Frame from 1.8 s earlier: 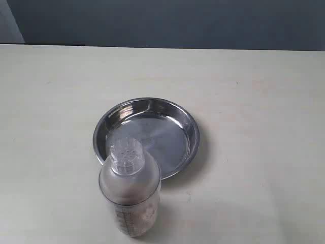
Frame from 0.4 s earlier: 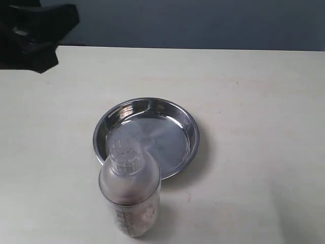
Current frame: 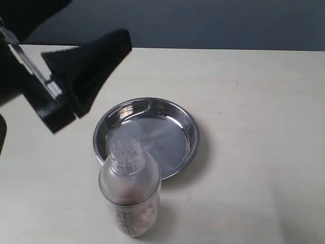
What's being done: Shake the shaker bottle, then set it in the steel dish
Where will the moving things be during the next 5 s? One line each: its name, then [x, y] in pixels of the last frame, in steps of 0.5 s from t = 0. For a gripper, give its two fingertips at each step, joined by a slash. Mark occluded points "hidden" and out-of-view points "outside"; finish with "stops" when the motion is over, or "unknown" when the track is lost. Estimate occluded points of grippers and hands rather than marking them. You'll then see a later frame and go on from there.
clear plastic shaker bottle: [131, 189] [131, 189] [131, 189] [131, 185] [131, 181] [134, 175] [136, 172] [132, 149] [136, 76] [109, 65] [113, 66]
robot's left gripper: outside/[108, 20] [111, 83]/[143, 142] [129, 131]/[158, 175] [128, 144]/[157, 184] [131, 149]/[160, 187] [133, 154]/[161, 190] [136, 158]/[160, 188] [143, 166]/[164, 204] [79, 53]/[121, 62] [106, 66]/[144, 79] [131, 76]/[167, 97]

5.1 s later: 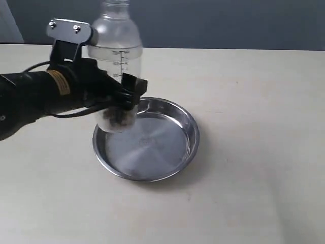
clear plastic shaker bottle: [116, 66] [120, 71] [135, 35] [146, 52] [150, 49] [149, 75] [157, 15] [148, 36] [133, 68] [143, 91] [138, 86]
robot's left gripper: [112, 75]/[149, 81] [120, 81]/[156, 93] [119, 75]/[155, 84] [134, 6]/[176, 14] [143, 66]/[179, 77] [144, 59]/[180, 71] [148, 52]/[185, 65] [140, 39]/[179, 51] [129, 90]/[163, 103] [132, 85]/[165, 112] [104, 83]/[139, 84]

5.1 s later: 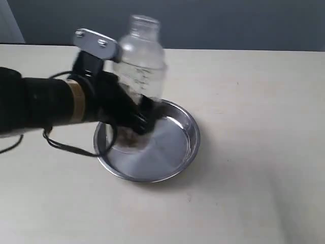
clear plastic shaker bottle: [137, 85] [135, 71] [130, 76] [130, 86] [158, 63] [168, 84] [163, 90] [162, 63] [165, 33] [160, 16] [154, 42]
robot's left gripper: [132, 90]/[166, 105] [147, 90]/[182, 102] [130, 84]/[164, 95] [130, 93]/[163, 107] [151, 91]/[184, 105] [166, 57]/[201, 72] [164, 6]/[205, 21] [156, 8]/[197, 25] [157, 32]/[196, 47] [147, 64]/[181, 77] [137, 93]/[169, 108]

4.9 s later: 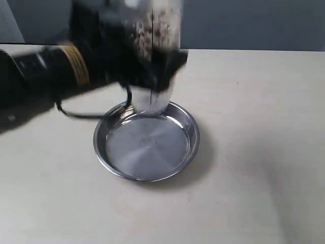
clear plastic shaker bottle: [154, 43] [152, 35] [151, 26] [146, 24] [139, 14] [137, 68] [136, 37] [137, 44] [137, 68] [142, 79] [146, 90]
robot's left gripper: [144, 43]/[181, 56] [137, 76]/[171, 92] [141, 49]/[177, 66] [133, 53]/[168, 68] [128, 40]/[165, 54] outside/[168, 0] [129, 30]/[167, 46] [127, 20]/[166, 34] [129, 64]/[162, 78] [134, 87]/[164, 101] [137, 84]/[167, 98]

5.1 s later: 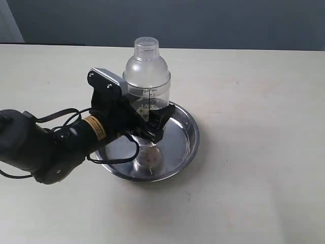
clear plastic shaker bottle: [147, 93] [145, 100] [148, 104] stops
robot's left gripper: [136, 86]/[166, 100] [134, 95]/[163, 106] [139, 95]/[173, 113] [138, 85]/[173, 101] [127, 54]/[167, 73] [115, 21]/[138, 32] [64, 22]/[64, 22] outside outside outside outside

